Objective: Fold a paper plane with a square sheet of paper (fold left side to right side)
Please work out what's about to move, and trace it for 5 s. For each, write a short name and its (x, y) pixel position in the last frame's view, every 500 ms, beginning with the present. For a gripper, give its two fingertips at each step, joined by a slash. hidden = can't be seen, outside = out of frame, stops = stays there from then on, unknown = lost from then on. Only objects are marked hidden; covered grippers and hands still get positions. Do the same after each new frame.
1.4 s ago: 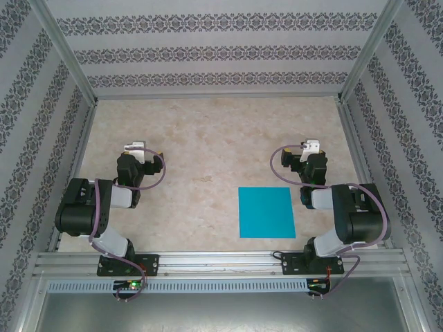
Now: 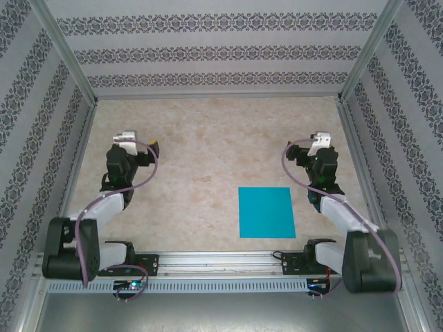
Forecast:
teal square paper sheet: (267, 212) (254, 204) (242, 197) (230, 190) (226, 186) stops
robot's left gripper: (128, 142)/(152, 142) (156, 168)/(171, 161) (169, 185)/(183, 178) (165, 183)/(181, 177) (167, 183)/(182, 176) (182, 182)/(196, 178) (202, 191)/(215, 190) (206, 193)/(218, 192) (205, 192)/(217, 191) (206, 196)/(217, 195) (206, 197)/(217, 196)
robot's right gripper: (294, 142)/(318, 144) (261, 183)/(276, 187) (242, 212)/(258, 214) (212, 193)/(227, 195) (211, 177)/(228, 180) (250, 174)/(273, 178) (264, 190)/(287, 193) (261, 193)/(284, 195) (246, 186)/(268, 186) (233, 168)/(253, 167) (229, 169)/(249, 168)

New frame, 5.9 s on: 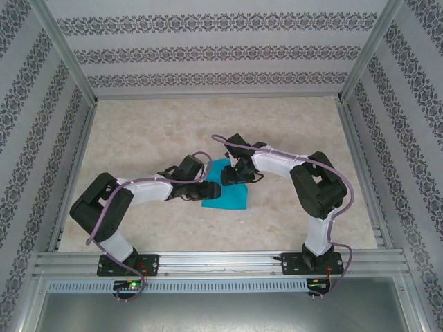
teal square paper sheet: (226, 184) (231, 178) (236, 168) (229, 172) (220, 174) (220, 180) (217, 190) (215, 199) (217, 198) stops
robot's left gripper: (208, 195)/(219, 194) (191, 180)/(204, 177) (194, 168)/(201, 168) (199, 162)/(201, 167) (204, 165)/(204, 165) (202, 173)/(202, 173) (198, 194)/(198, 194) (196, 194)/(196, 194) (198, 190)/(202, 188) (211, 189)/(218, 186) (211, 190)/(217, 187)
robot's right gripper: (226, 183)/(238, 181) (229, 180)/(235, 180) (236, 164)/(239, 163) (226, 172)/(227, 171) (223, 171)/(224, 170) (237, 166)/(247, 165) (244, 184)/(246, 184) (237, 196)/(237, 196) (236, 197)/(236, 197) (233, 195)/(233, 195) (231, 194)/(235, 195)

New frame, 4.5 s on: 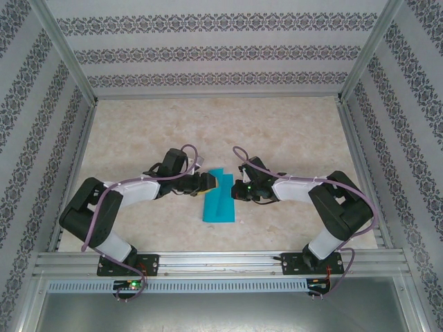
robot's left gripper: (211, 189)/(218, 186) (211, 190)/(217, 187) (214, 189)/(217, 188) (214, 189)/(217, 188) (205, 185)/(213, 183) (207, 192)/(217, 190) (209, 194)/(218, 193) stops
robot's right gripper: (233, 195)/(233, 195) (231, 193)/(235, 194) (225, 189)/(231, 192) (221, 189)/(223, 190) (228, 191)/(228, 191) (230, 193)/(230, 193) (230, 193)/(231, 194) (237, 187)/(243, 189) (248, 190)/(255, 192) stops

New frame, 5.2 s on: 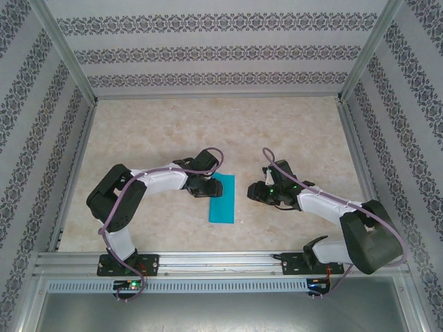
robot's left gripper: (208, 196)/(219, 196) (208, 196)/(219, 196) (208, 196)/(219, 196) (208, 196)/(218, 196) (208, 196)/(218, 197) (208, 196)/(218, 196) (208, 196)/(218, 196) (208, 196)/(218, 196) (208, 195)/(219, 195) (206, 182)/(213, 182) (217, 197)/(220, 197)
robot's right gripper: (249, 194)/(256, 196) (248, 196)/(254, 198) (248, 196)/(254, 198) (246, 197)/(253, 199) (240, 196)/(247, 198) (231, 196)/(234, 197) (228, 196)/(231, 197) (228, 198)/(231, 198) stops

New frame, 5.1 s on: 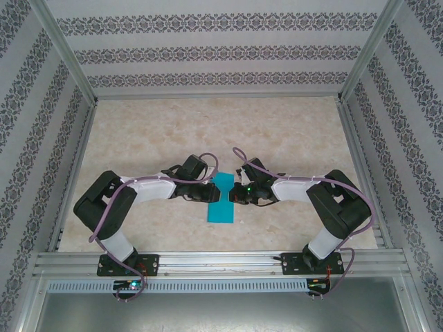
robot's left gripper: (216, 198)/(219, 198) (209, 198)/(211, 198) (211, 193)/(212, 193) (215, 201)/(215, 201) (214, 201)/(214, 201) (214, 201)/(214, 201) (214, 202)/(214, 202) (208, 212)/(208, 212) (214, 199)/(214, 199) (215, 211)/(215, 211) (211, 219)/(211, 219)
robot's right gripper: (231, 200)/(231, 200) (230, 200)/(230, 200) (230, 199)/(230, 199) (230, 199)/(230, 199) (230, 197)/(230, 197) (220, 192)/(220, 192) stops

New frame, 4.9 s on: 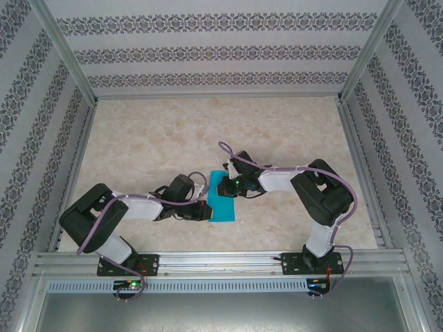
robot's left gripper: (212, 216)/(213, 216) (205, 222)/(205, 223) (210, 202)/(210, 202) (216, 204)/(216, 204) (215, 205)/(215, 205) (216, 205)/(216, 205) (216, 205)/(216, 205) (217, 205)/(217, 205) (223, 195)/(224, 195) (221, 196)/(221, 196) (218, 191)/(218, 191)
robot's right gripper: (219, 193)/(219, 193) (219, 193)/(219, 193) (219, 194)/(219, 194) (219, 194)/(219, 194) (222, 194)/(222, 194) (231, 187)/(231, 187) (226, 208)/(226, 208) stops

